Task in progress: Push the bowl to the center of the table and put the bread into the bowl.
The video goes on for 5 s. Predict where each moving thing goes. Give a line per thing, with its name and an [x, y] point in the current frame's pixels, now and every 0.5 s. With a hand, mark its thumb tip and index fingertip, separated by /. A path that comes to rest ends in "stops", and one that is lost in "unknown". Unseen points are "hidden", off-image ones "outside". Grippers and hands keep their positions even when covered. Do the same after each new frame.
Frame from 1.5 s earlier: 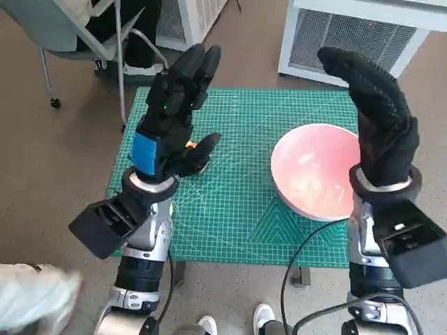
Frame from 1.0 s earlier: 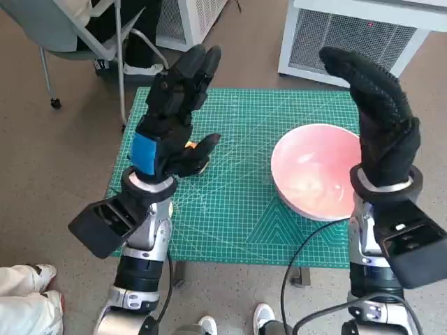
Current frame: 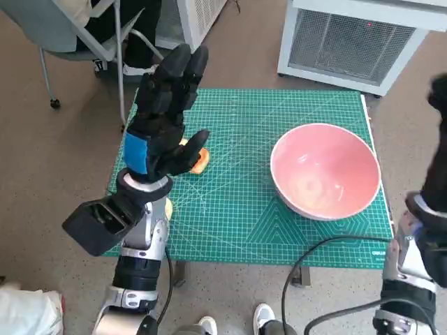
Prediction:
pink bowl: [325, 172] [325, 172] [325, 172] [316, 169] [292, 164] [272, 161] stops
left robot hand: [206, 132]/[205, 48] [200, 132]/[196, 50] [193, 131]/[188, 52] [184, 133]/[177, 54] [175, 139]/[166, 59] [168, 140]/[159, 65] [168, 144]/[160, 71] [169, 147]/[174, 90] [169, 150]/[189, 108] [174, 156]/[198, 125] [183, 166]/[198, 137]
right robot hand: [446, 140]/[433, 84] [435, 145]/[416, 106] [424, 150]/[398, 129] [409, 144]/[380, 131] [382, 126]/[353, 118] [361, 110]/[333, 105] [378, 94]/[345, 86] [398, 111]/[341, 79] [418, 129]/[338, 73] [430, 140]/[336, 70] [428, 144]/[337, 72]

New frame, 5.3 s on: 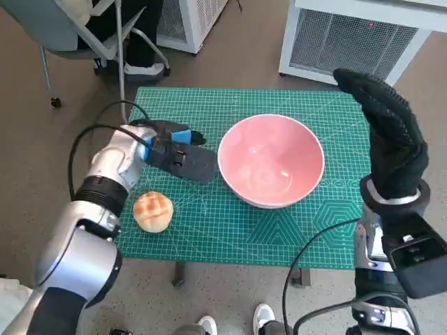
left robot hand: [189, 171]/[205, 141] [189, 171]/[205, 154] [194, 118]/[210, 104] [207, 88]/[223, 76] [230, 90]/[249, 82] [173, 141]/[216, 92] [156, 176]/[193, 111] [164, 193]/[198, 139] [178, 194]/[208, 144] [187, 192]/[212, 145] [192, 184]/[211, 148]
right robot hand: [425, 147]/[336, 73] [425, 150]/[338, 77] [427, 153]/[339, 79] [430, 158]/[342, 82] [436, 166]/[345, 86] [439, 169]/[348, 89] [436, 168]/[348, 89] [428, 165]/[344, 90] stops

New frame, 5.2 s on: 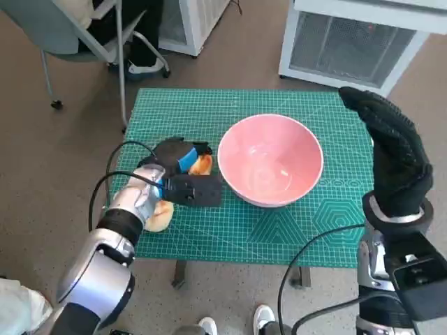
oblong striped bread: [189, 163] [202, 131] [215, 99] [255, 114] [273, 147] [266, 164] [266, 160] [266, 163] [270, 162] [267, 163] [266, 163]
left robot hand: [193, 181]/[211, 151] [206, 152]/[226, 117] [219, 123]/[242, 83] [254, 137]/[283, 101] [269, 166]/[301, 137] [262, 171]/[298, 138] [247, 170]/[293, 128] [191, 174]/[228, 128] [152, 198]/[185, 152] [143, 223]/[173, 175] [151, 236]/[177, 193]
right robot hand: [430, 167]/[341, 91] [428, 167]/[340, 92] [427, 167]/[339, 93] [426, 169]/[338, 93] [430, 173]/[340, 94] [436, 177]/[347, 96] [435, 178]/[347, 95] [430, 180]/[342, 98] [425, 181]/[336, 100] [418, 177]/[328, 100] [416, 174]/[325, 100]

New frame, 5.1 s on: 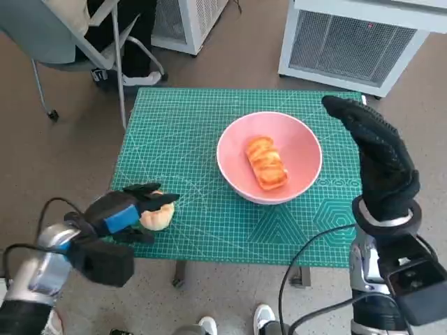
round bread bun: [154, 210] [154, 201] [155, 202] [169, 164] [221, 144] [270, 137] [264, 152] [249, 160] [237, 167] stops
left robot hand: [153, 239]/[178, 197] [158, 224]/[180, 184] [159, 222]/[180, 194] [163, 187]/[193, 156] [218, 166]/[249, 137] [271, 157]/[301, 132] [264, 171]/[303, 139] [272, 169]/[307, 108] [270, 146]/[278, 62] [247, 133]/[242, 39] [230, 133]/[233, 32]
right robot hand: [416, 173]/[324, 100] [419, 175]/[326, 100] [420, 175]/[327, 100] [420, 174]/[328, 100] [420, 173]/[328, 98] [420, 173]/[329, 98] [422, 176]/[332, 100] [430, 175]/[341, 95] [444, 161]/[349, 79] [445, 131]/[341, 49] [442, 108]/[332, 32]

